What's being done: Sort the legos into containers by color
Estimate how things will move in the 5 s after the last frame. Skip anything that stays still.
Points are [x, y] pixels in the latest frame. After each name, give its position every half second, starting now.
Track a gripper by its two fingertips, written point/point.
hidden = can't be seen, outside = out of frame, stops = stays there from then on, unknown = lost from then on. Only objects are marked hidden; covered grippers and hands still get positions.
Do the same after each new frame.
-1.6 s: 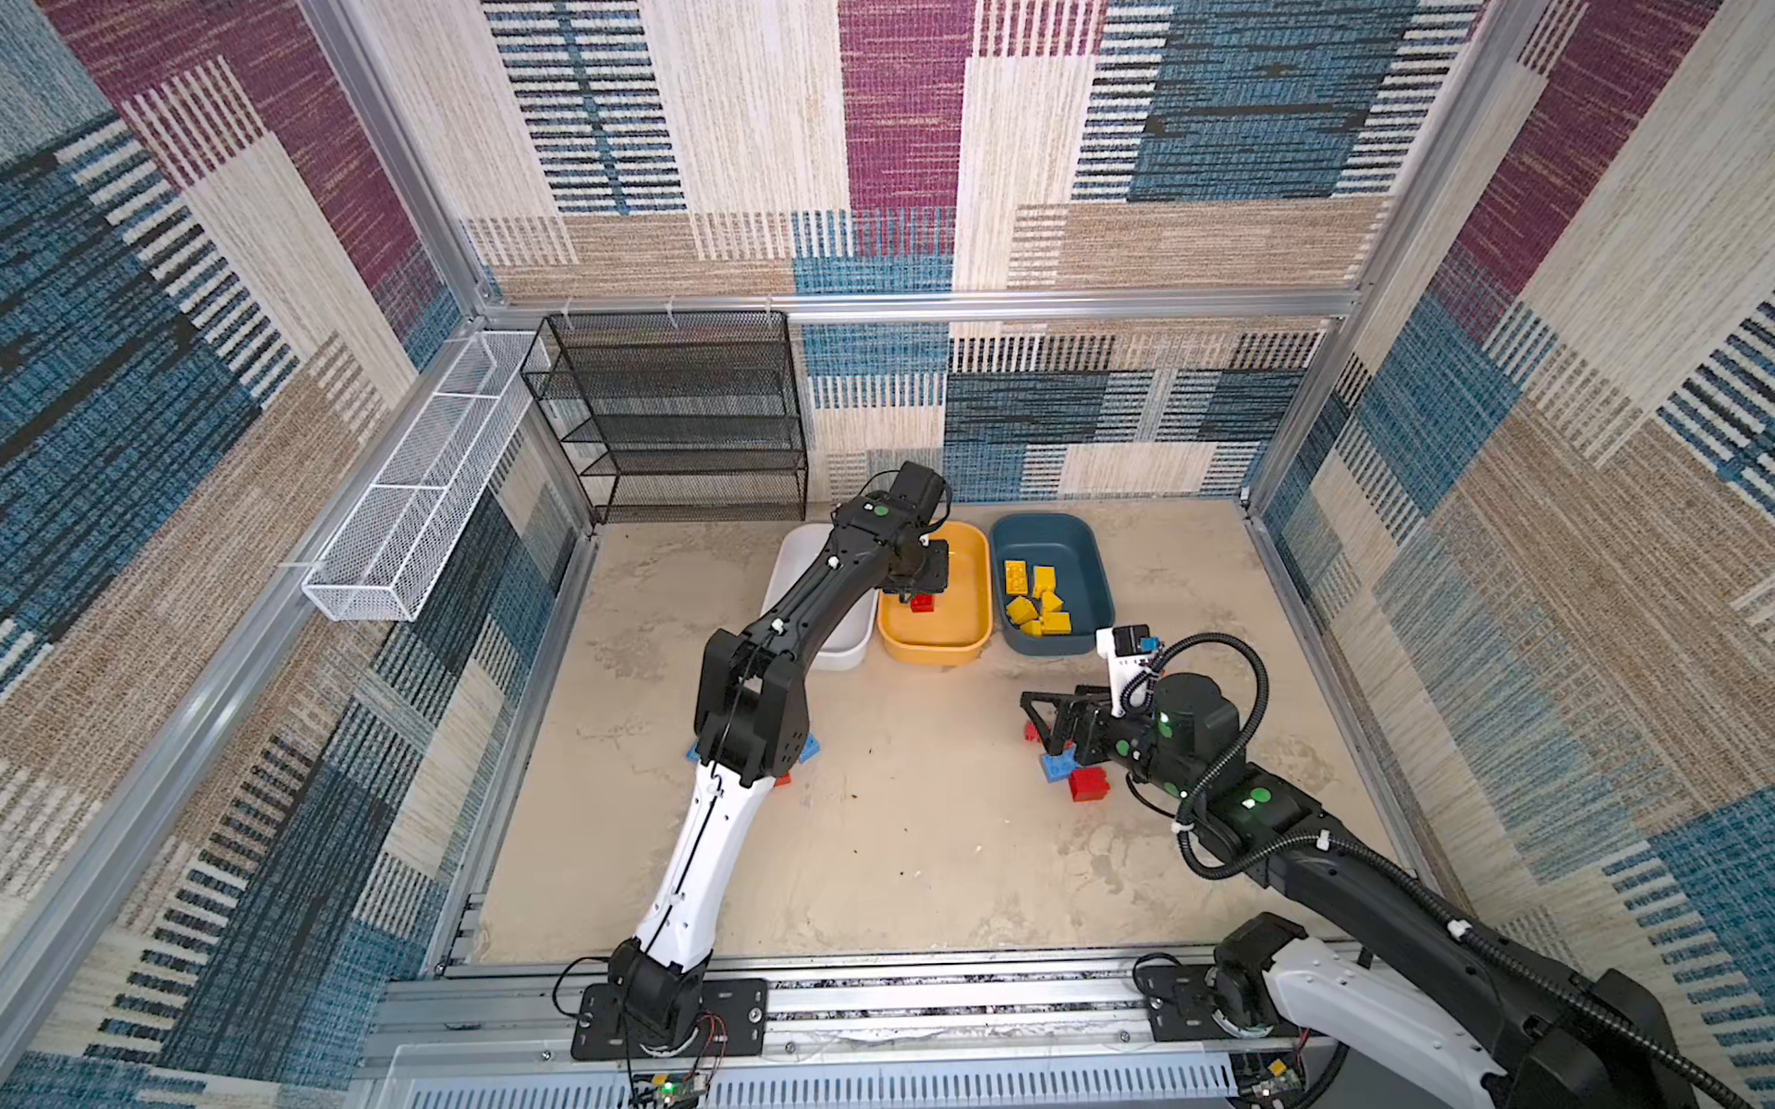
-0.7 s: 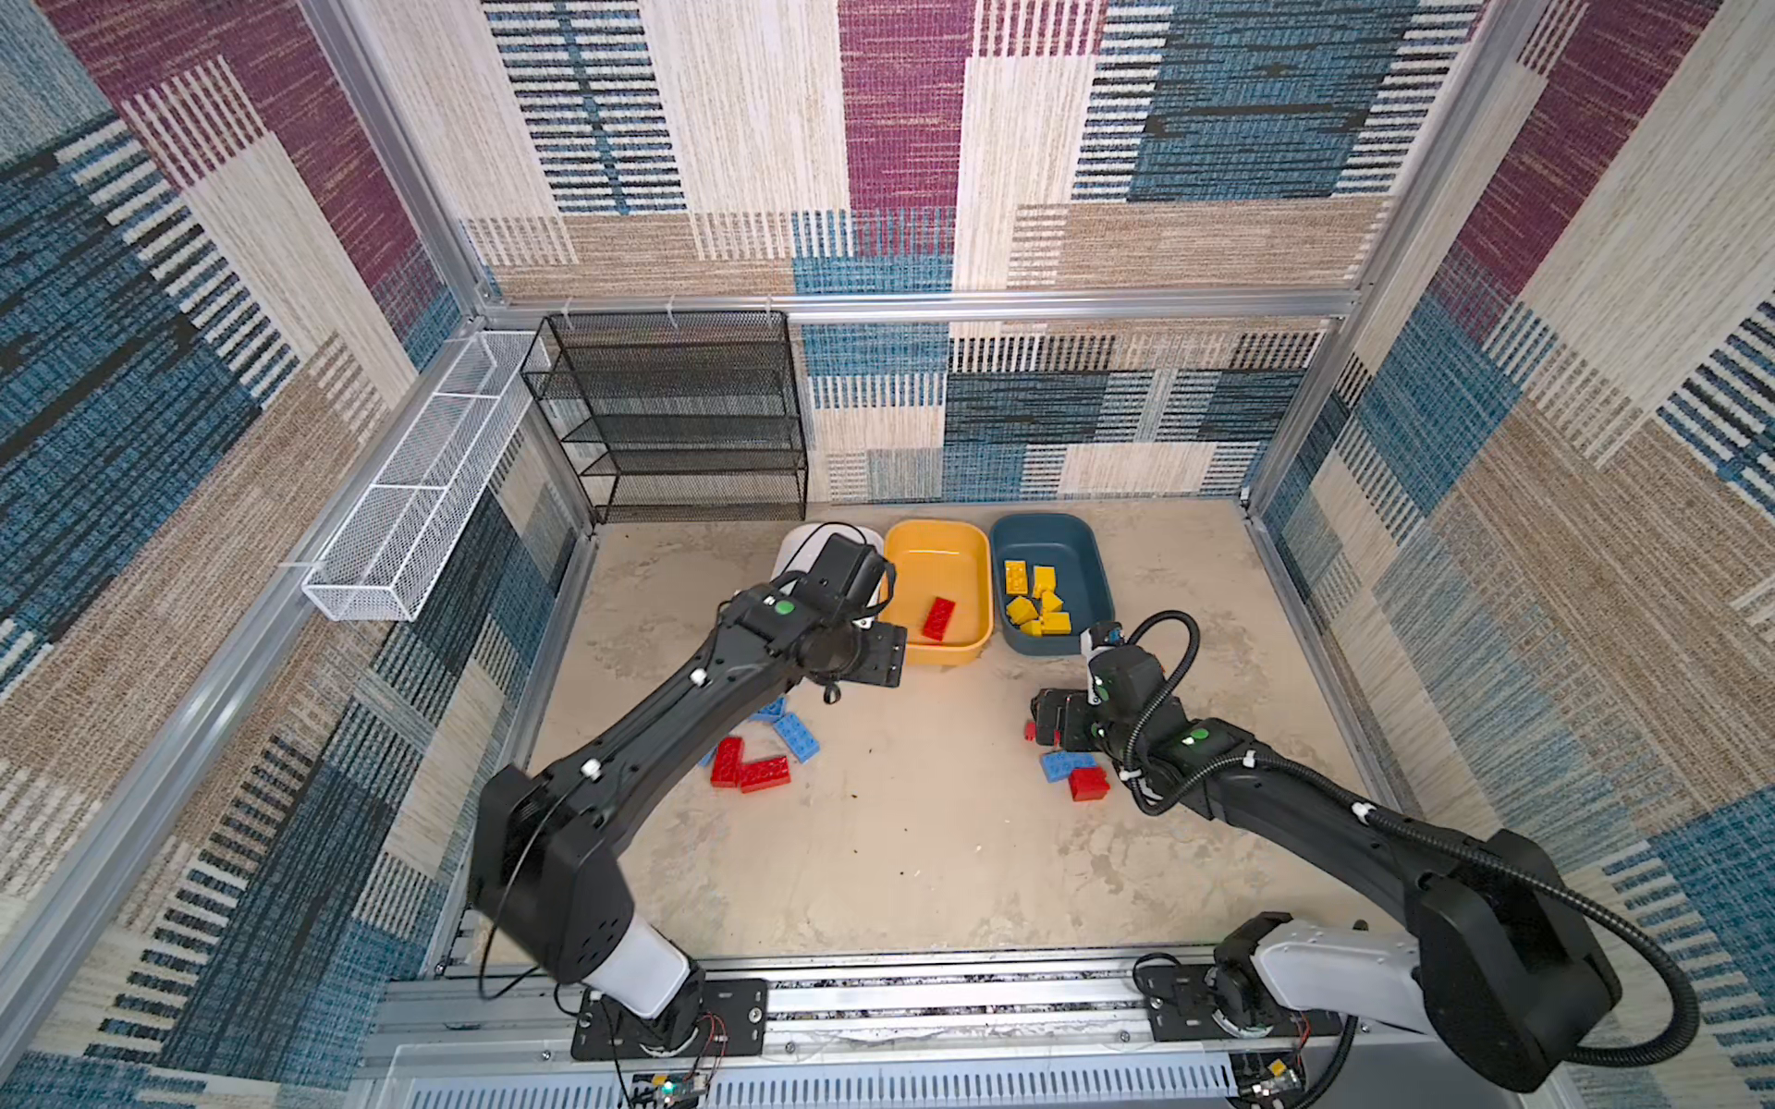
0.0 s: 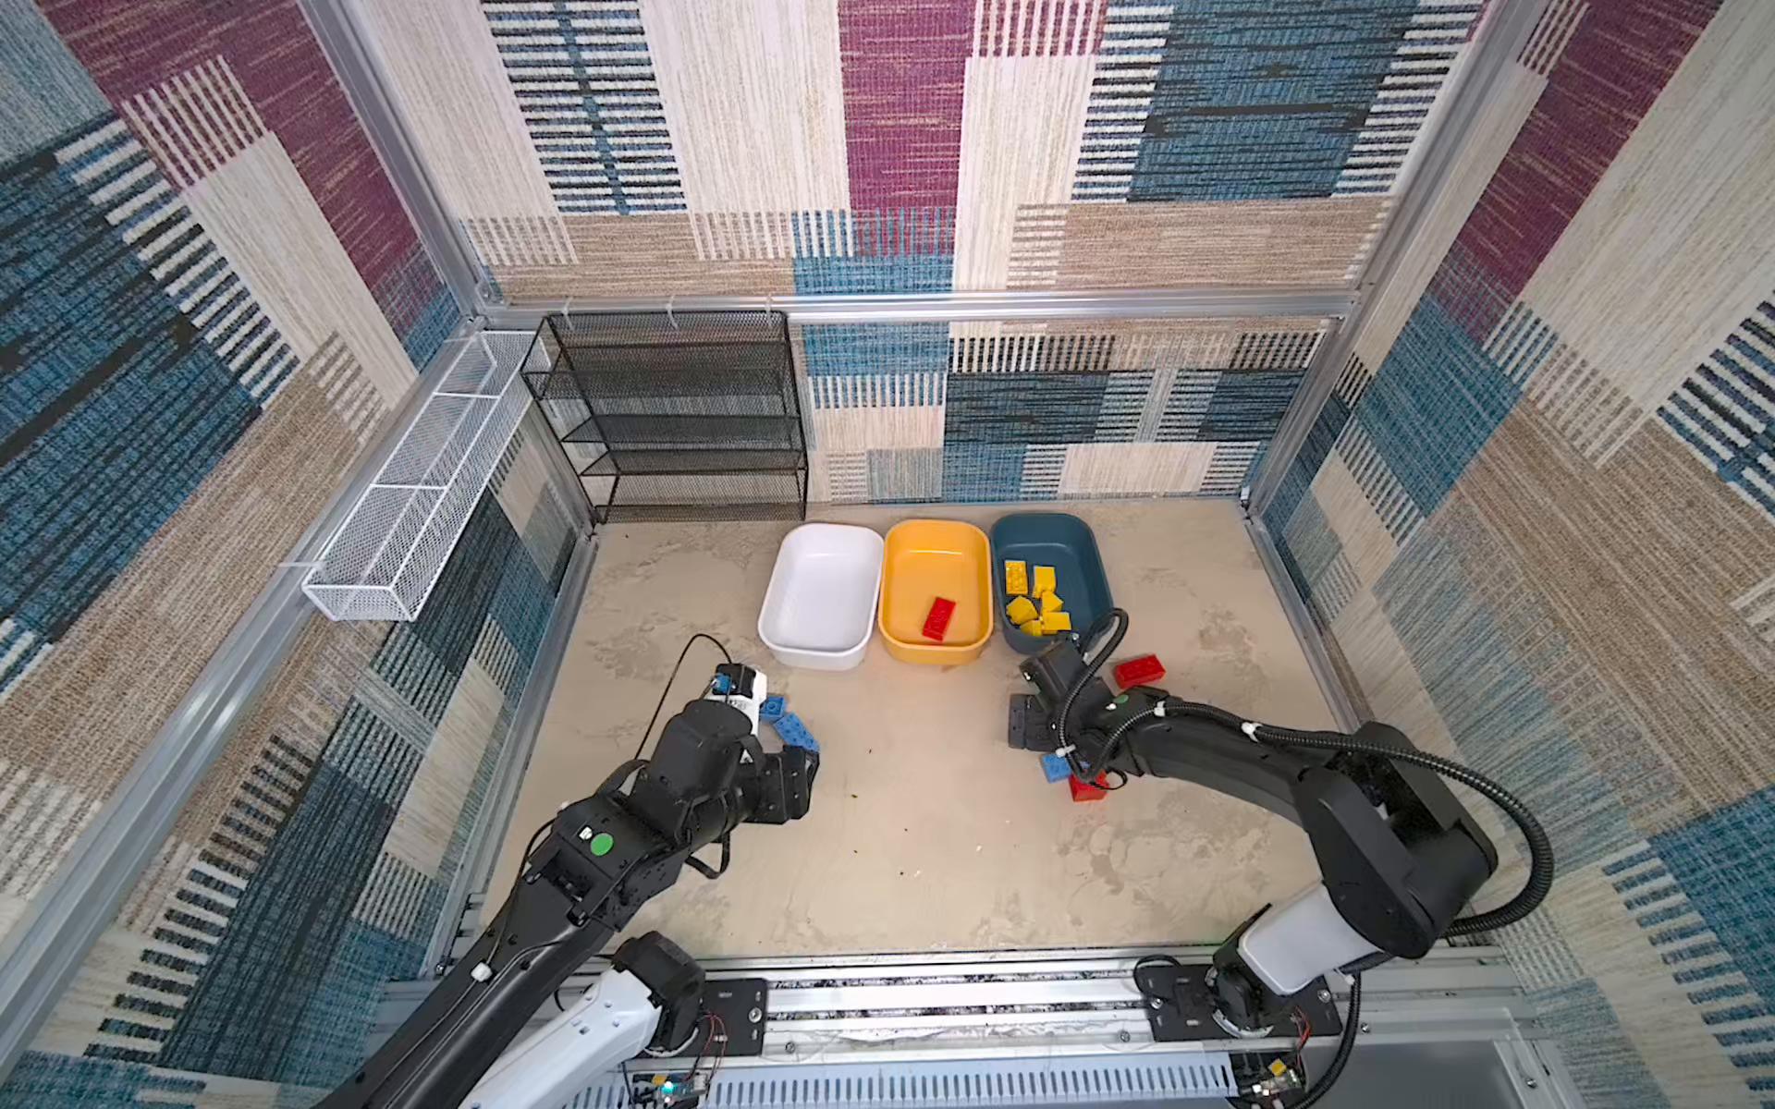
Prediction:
right gripper: [1015, 704]/[1015, 746] [1013, 709]/[1015, 746] [1010, 714]/[1015, 746] [980, 658]/[985, 689] [928, 594]/[934, 622] [918, 571]/[924, 606] [937, 590]/[948, 630] [968, 629]/[990, 674] [996, 676]/[1023, 724] [999, 683]/[1027, 733] [1003, 689]/[1032, 739]

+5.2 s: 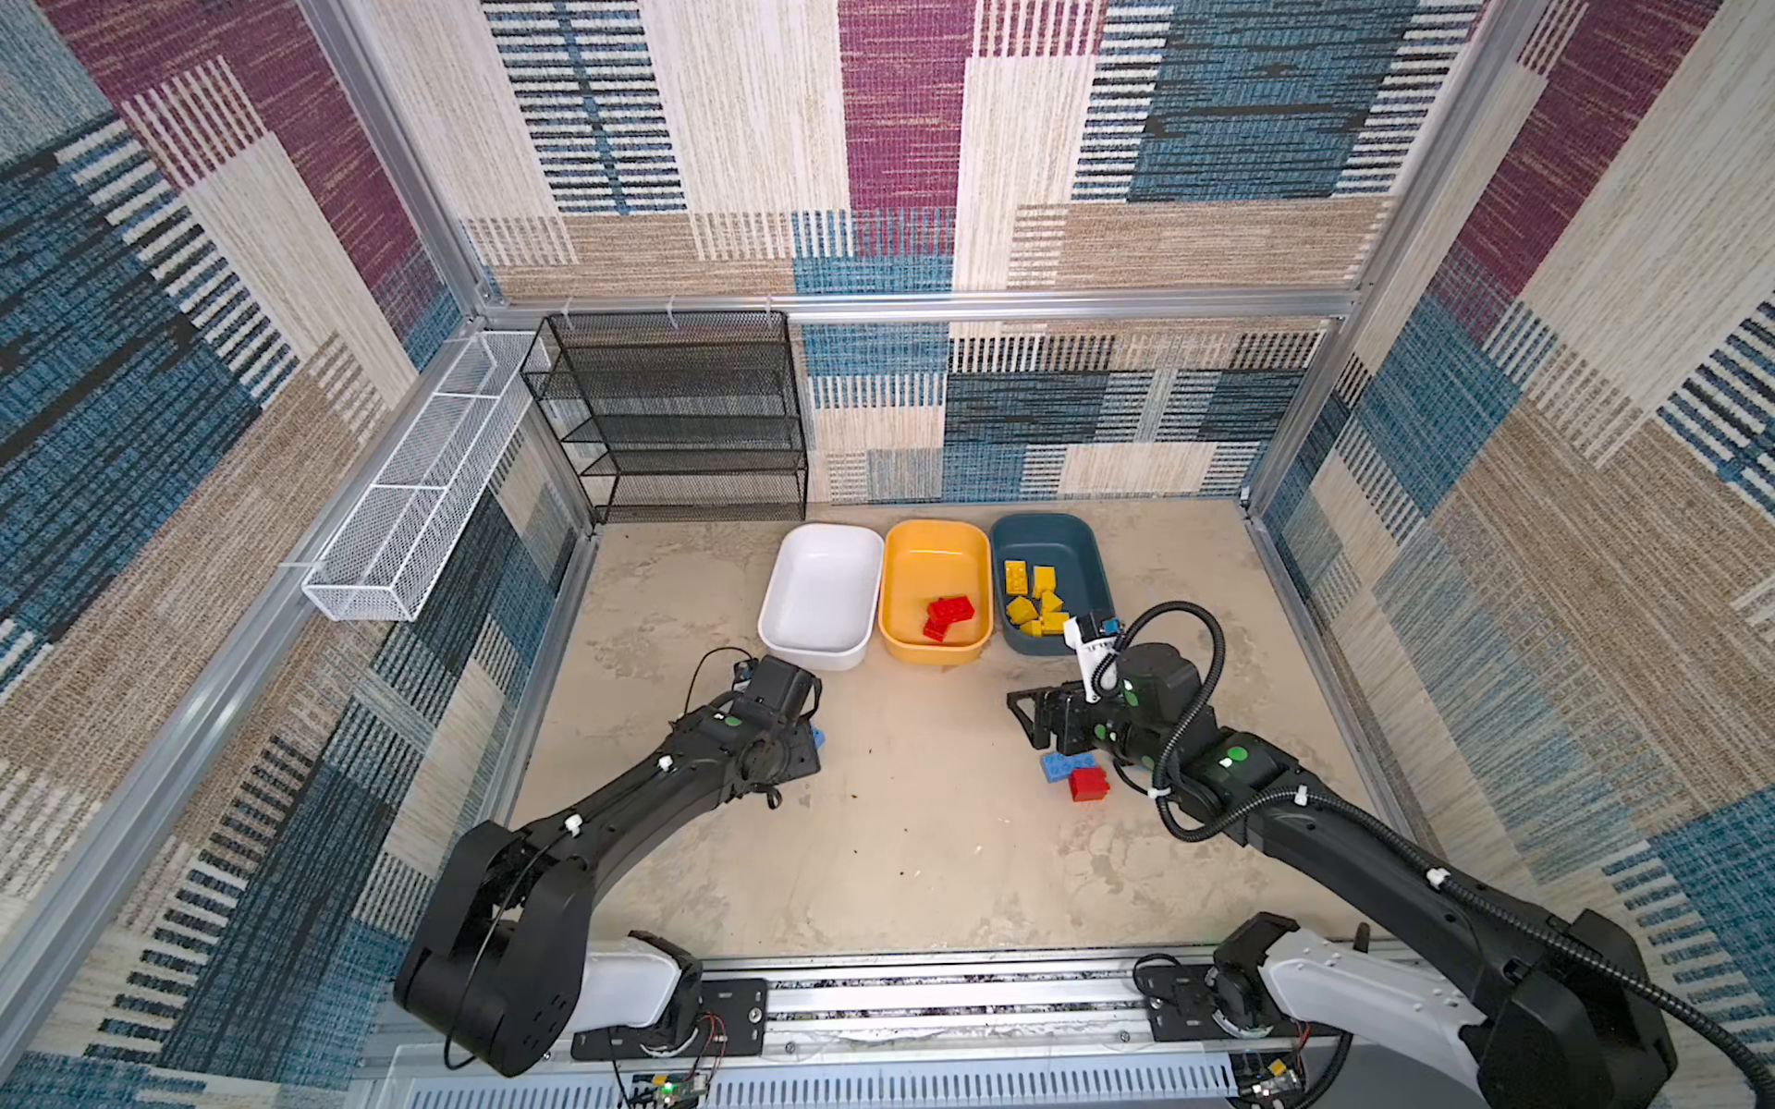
left gripper: [810, 760]/[777, 782] [840, 682]/[810, 699] [899, 626]/[870, 638] [935, 604]/[907, 614] [956, 602]/[922, 610] [971, 599]/[923, 608] [947, 654]/[888, 660] [884, 724]/[861, 763] [865, 753]/[852, 805] [863, 767]/[847, 818] [861, 777]/[844, 827]
right gripper: [1007, 696]/[1037, 746] [1012, 724]/[1048, 779] [1014, 713]/[1046, 771] [1012, 713]/[1044, 769] [1009, 714]/[1043, 769] [1014, 697]/[1043, 752] [1033, 718]/[1052, 766] [1052, 742]/[1056, 789] [1061, 759]/[1061, 806] [1058, 771]/[1060, 808] [1016, 710]/[1021, 744]

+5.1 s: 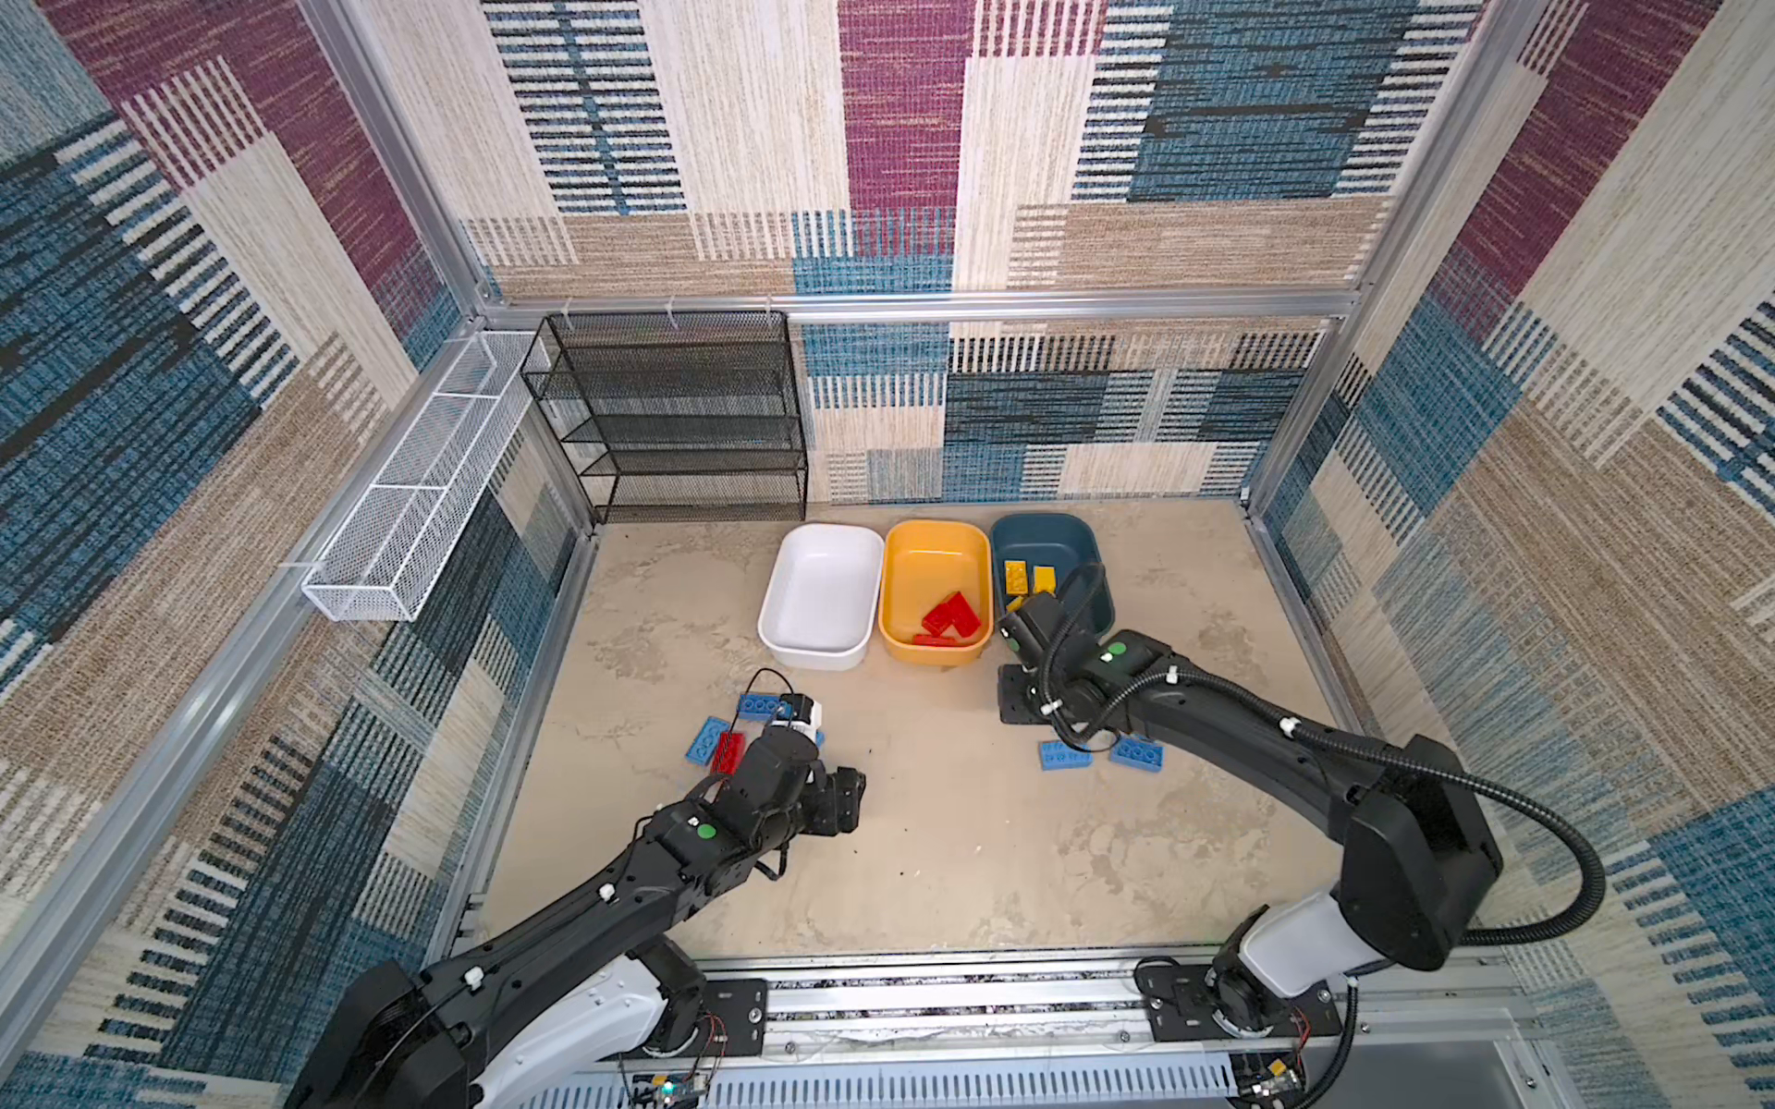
left gripper: [860, 779]/[843, 829] [857, 776]/[840, 829] [846, 774]/[835, 826] [830, 770]/[817, 820] [792, 766]/[772, 809] [766, 760]/[727, 793] [768, 760]/[732, 787] [771, 754]/[741, 776] [771, 748]/[741, 769] [784, 730]/[753, 749] [846, 666]/[815, 679]
right gripper: [1001, 688]/[1007, 721] [926, 602]/[935, 635] [918, 577]/[924, 607] [914, 587]/[928, 629] [931, 648]/[964, 689] [951, 690]/[993, 737] [949, 696]/[990, 743] [949, 699]/[990, 743] [950, 699]/[992, 745] [955, 703]/[997, 751] [976, 726]/[1016, 777]

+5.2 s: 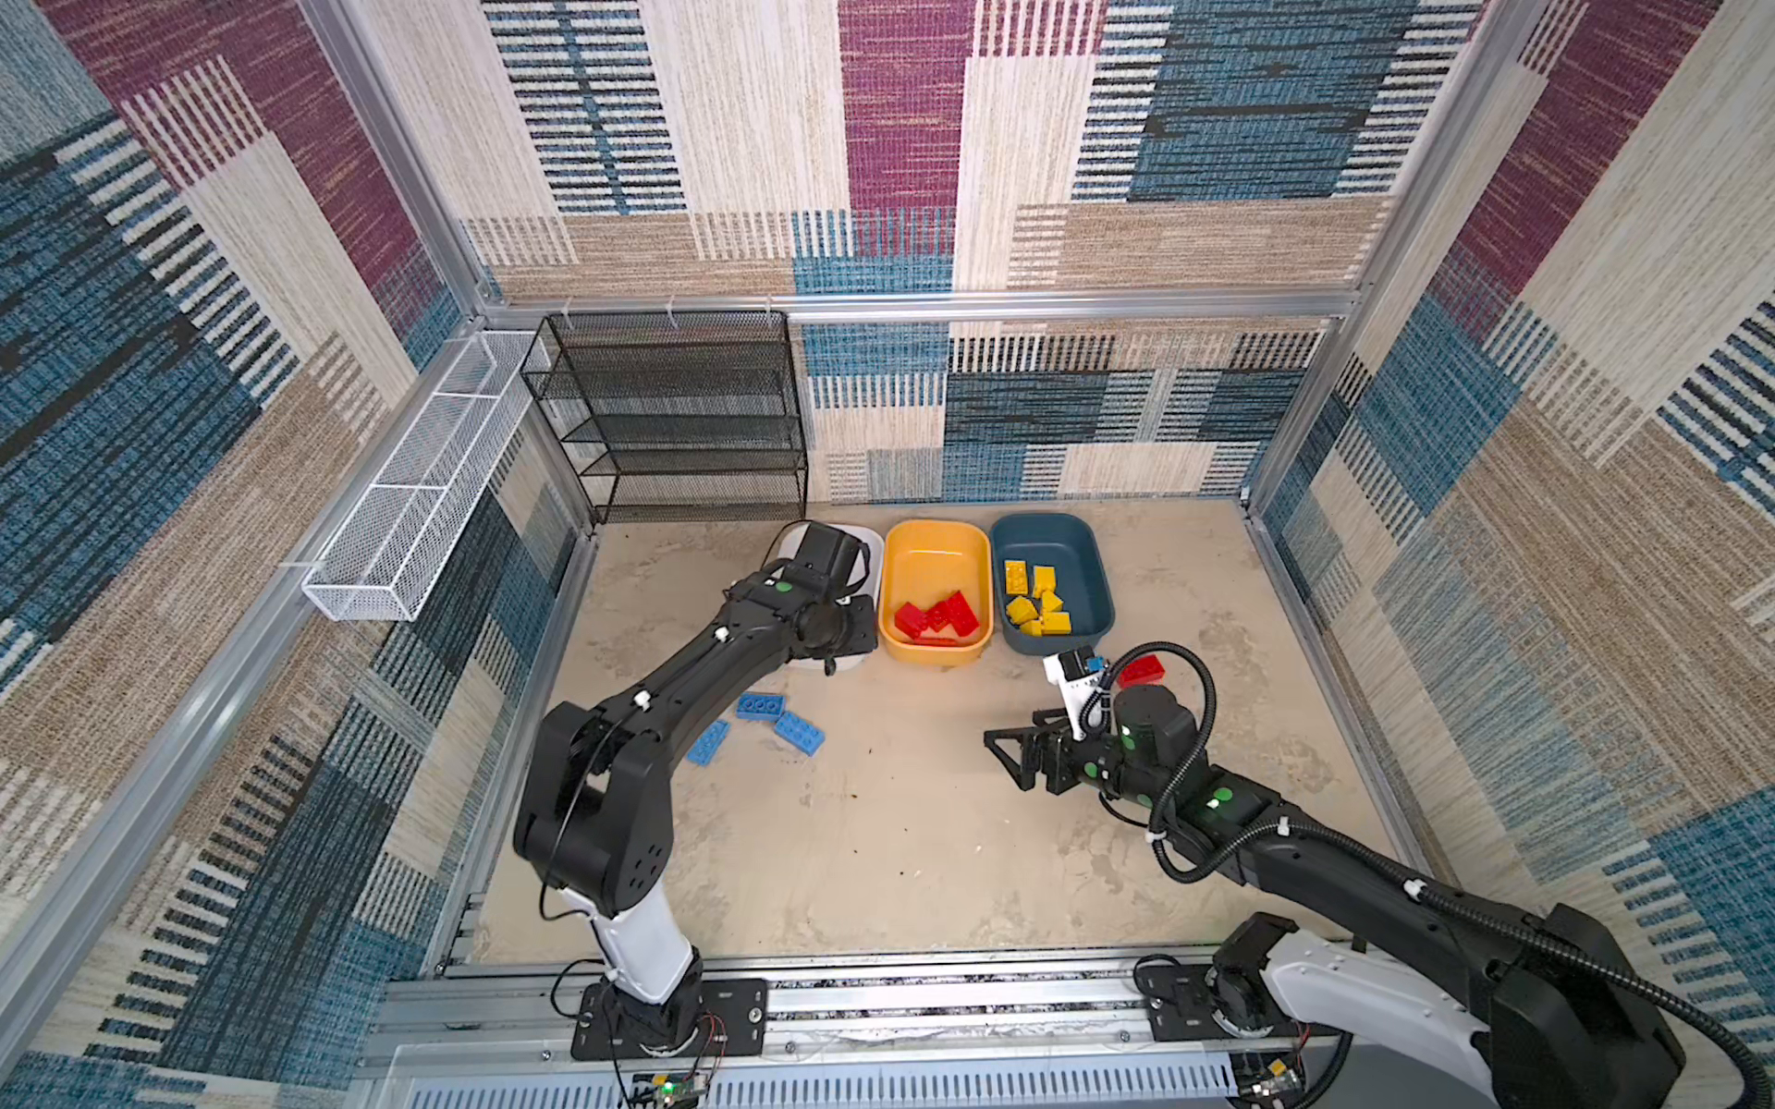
left gripper: [871, 640]/[840, 652] [933, 607]/[902, 615] [954, 607]/[907, 613] [922, 653]/[884, 675] [889, 700]/[861, 737] [857, 746]/[838, 798] [862, 746]/[843, 798] [865, 746]/[843, 798] [864, 747]/[841, 800] [853, 767]/[833, 818] [834, 788]/[819, 838]
right gripper: [985, 735]/[1023, 787] [1000, 728]/[1039, 786] [1009, 724]/[1046, 782] [1051, 696]/[1072, 746] [1093, 668]/[1097, 710] [1134, 640]/[1123, 674] [1107, 646]/[1101, 682] [1087, 659]/[1087, 694] [1079, 663]/[1080, 696] [1025, 628]/[1030, 661] [959, 588]/[968, 623]

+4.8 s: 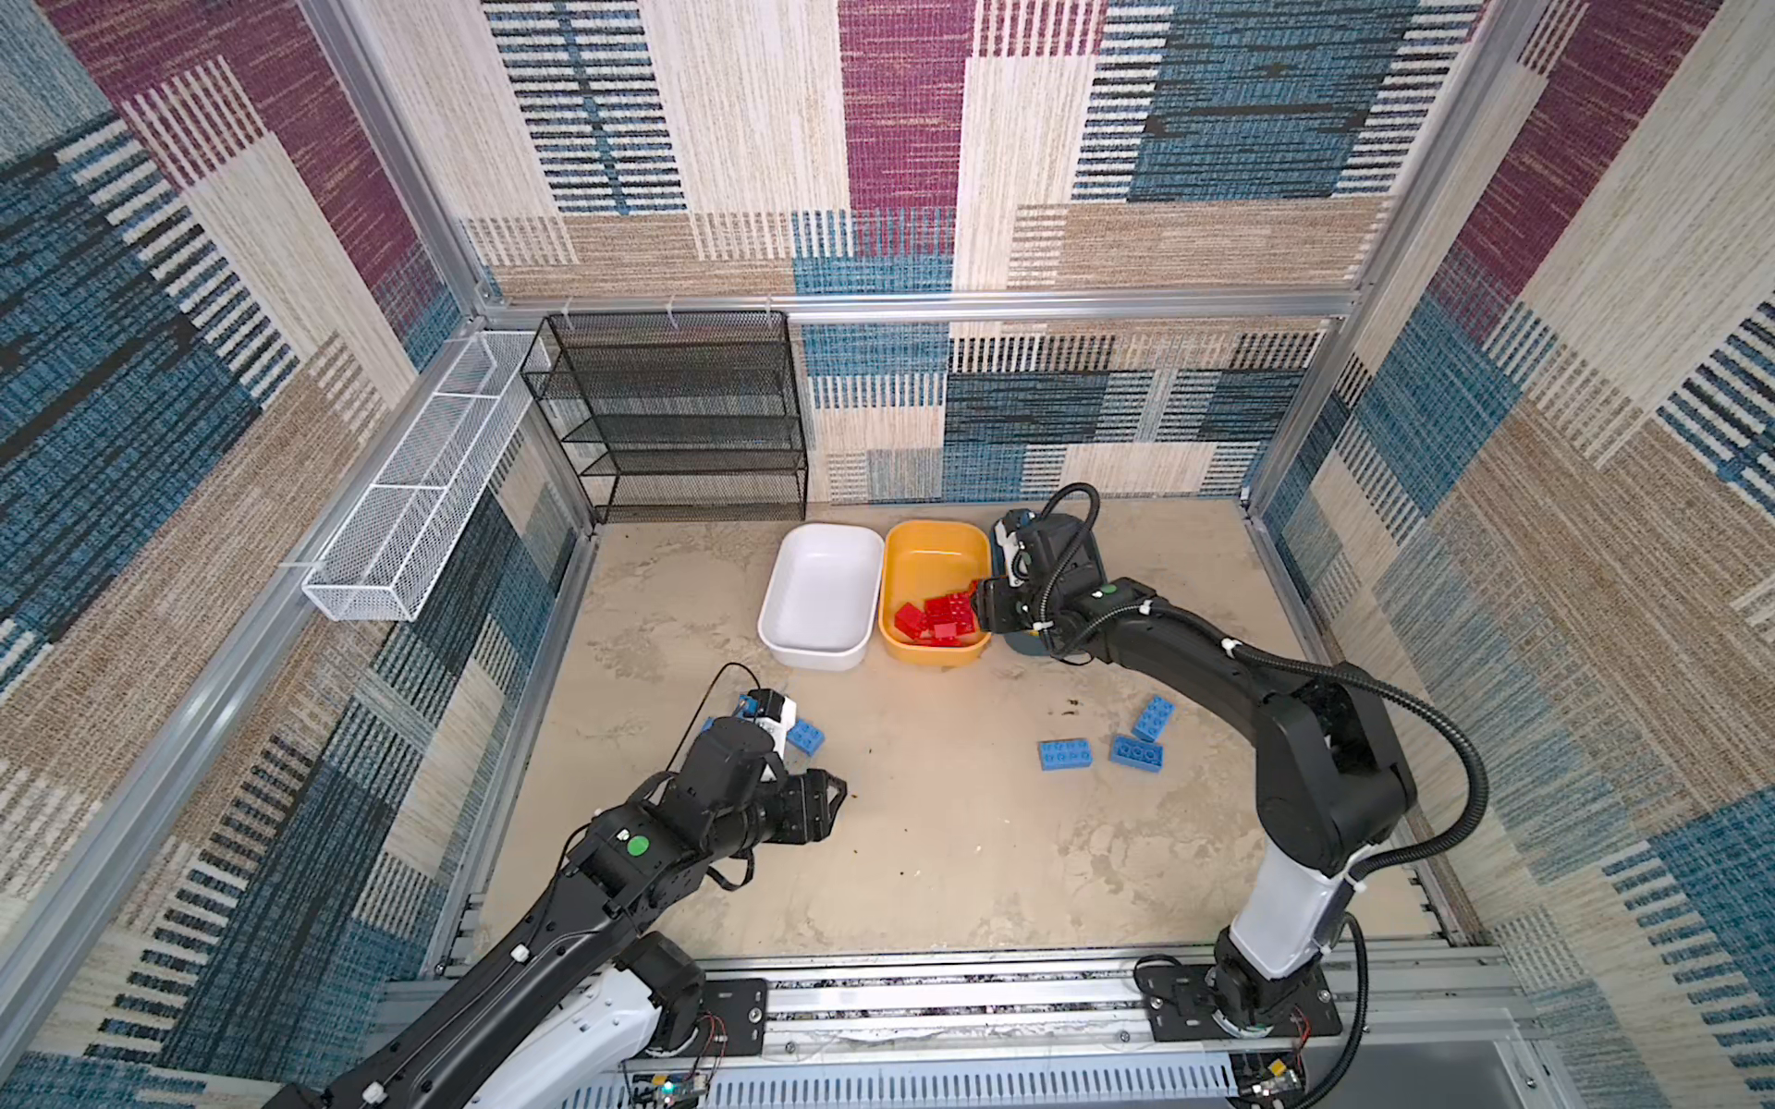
blue lego brick: [796, 729] [796, 729] hidden hidden hidden hidden hidden [826, 693] [826, 643] [830, 598] [836, 619]
left gripper: [843, 785]/[826, 835] [821, 793]/[807, 843] [835, 768]/[826, 812] [840, 753]/[813, 788] [837, 739]/[806, 763] [843, 727]/[814, 746] [849, 721]/[817, 740] [853, 696]/[818, 711] [849, 632]/[816, 642] [849, 585]/[814, 593] [851, 583]/[793, 594]
right gripper: [976, 596]/[985, 629] [932, 577]/[943, 613] [937, 579]/[957, 621] [985, 652]/[1015, 700] [994, 680]/[1032, 732] [993, 684]/[1031, 737] [993, 691]/[1030, 743] [996, 701]/[1034, 754] [1000, 717]/[1039, 770] stops

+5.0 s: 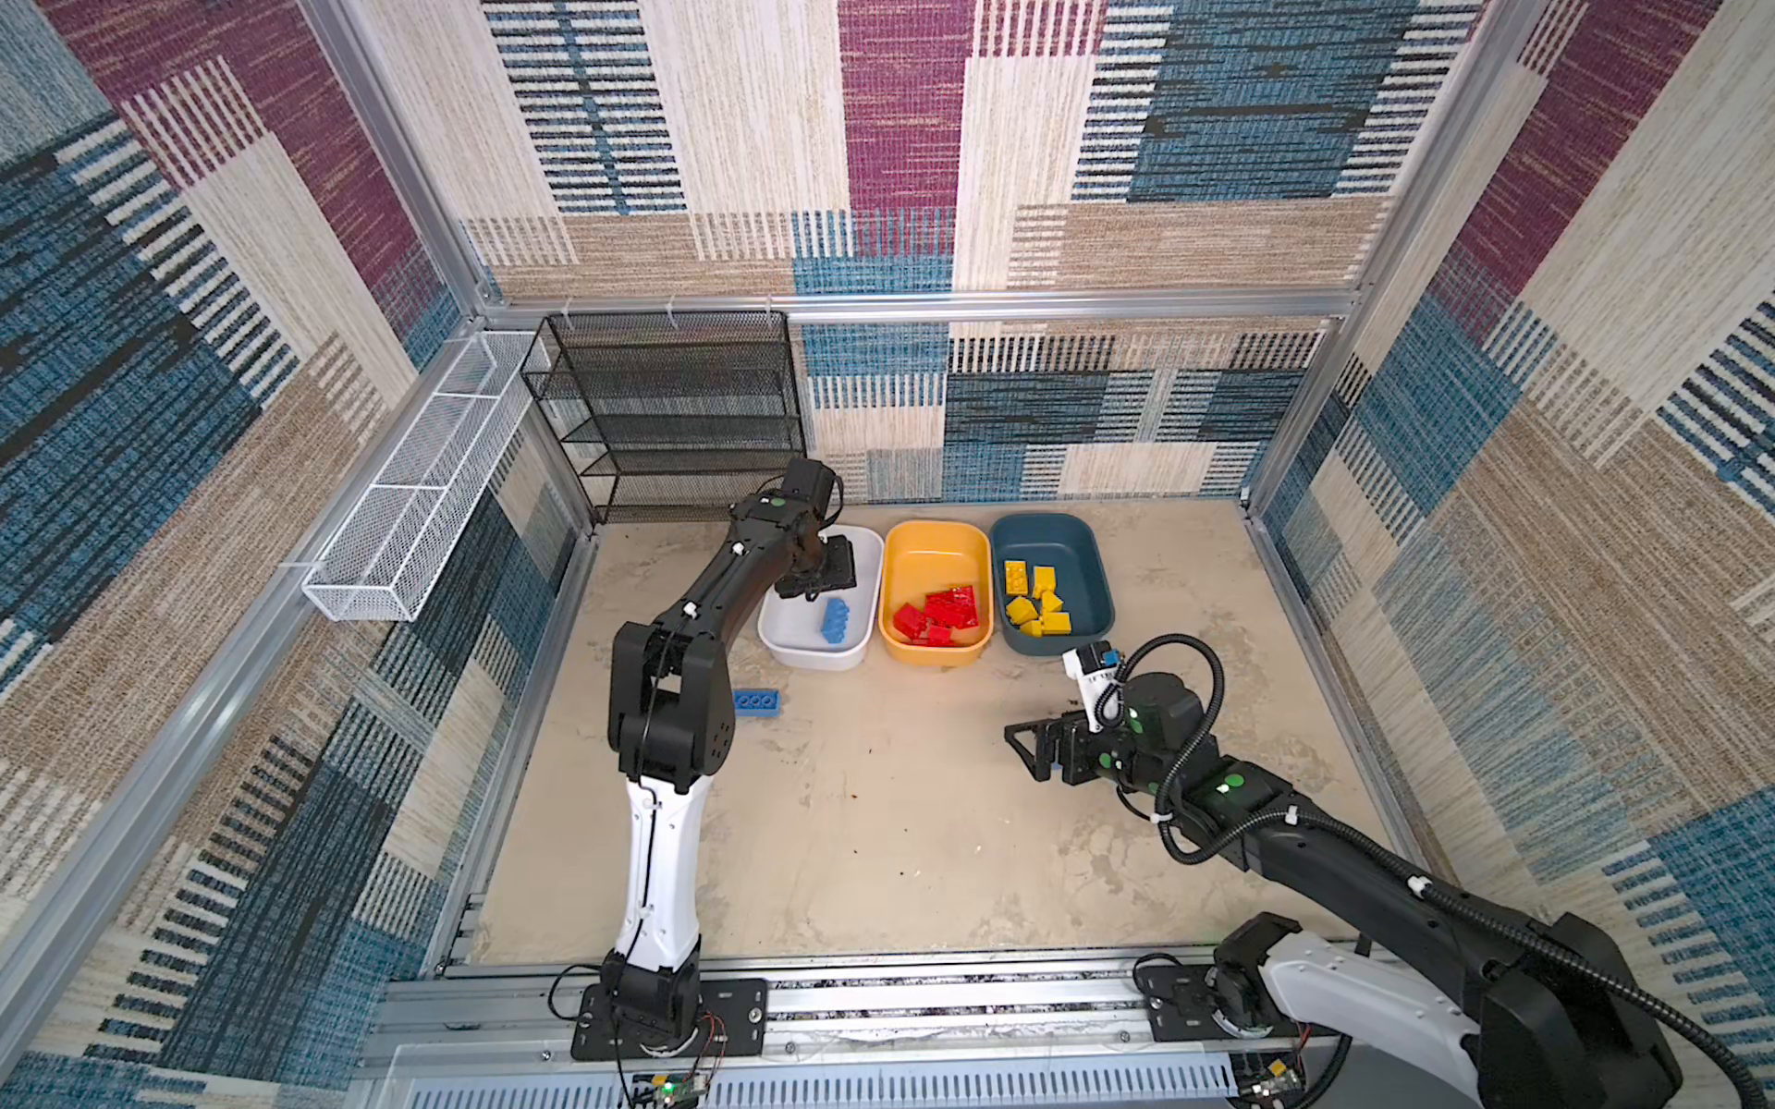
blue lego brick: [1065, 754] hidden hidden hidden hidden hidden hidden hidden [815, 621] stops
left gripper: [851, 582]/[793, 593] [851, 591]/[790, 610] [798, 678]/[779, 728] [779, 718]/[765, 776] [769, 725]/[755, 788] [758, 723]/[745, 793] [751, 721]/[737, 793] [753, 723]/[739, 793] [761, 724]/[747, 791] [769, 715]/[762, 772] [792, 684]/[791, 735]
right gripper: [1004, 729]/[1040, 779] [1032, 740]/[1051, 785] [1039, 738]/[1044, 780] [1038, 744]/[1041, 781] [1018, 722]/[1026, 756] [977, 673]/[991, 706] [895, 599]/[912, 630] [826, 566]/[842, 595] [813, 567]/[827, 602] [837, 566]/[862, 604] [933, 663]/[978, 719]

